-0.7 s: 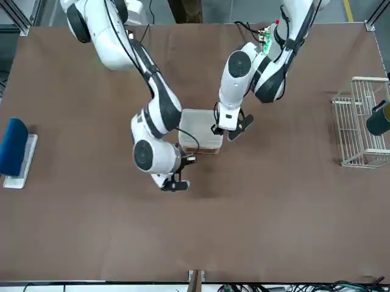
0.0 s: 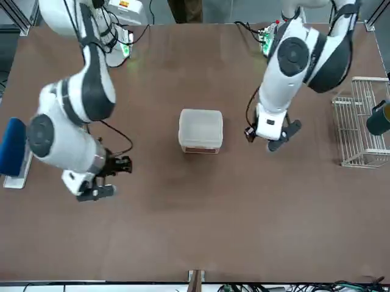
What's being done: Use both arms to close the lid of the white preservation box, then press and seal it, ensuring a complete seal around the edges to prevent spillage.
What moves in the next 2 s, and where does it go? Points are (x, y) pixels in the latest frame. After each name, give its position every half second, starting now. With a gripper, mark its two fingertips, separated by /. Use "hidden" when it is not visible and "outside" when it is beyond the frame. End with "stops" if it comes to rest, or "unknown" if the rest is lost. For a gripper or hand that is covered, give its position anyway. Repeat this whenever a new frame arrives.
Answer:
left gripper: (131, 170)/(130, 161) (71, 160)/(72, 153) (46, 146)/(48, 141) (45, 130)/(46, 124) (43, 117)/(44, 111)
right gripper: (250, 142)/(246, 134) (289, 124)/(286, 116) (308, 115)/(306, 107) (314, 112)/(312, 104) (319, 109)/(317, 102)

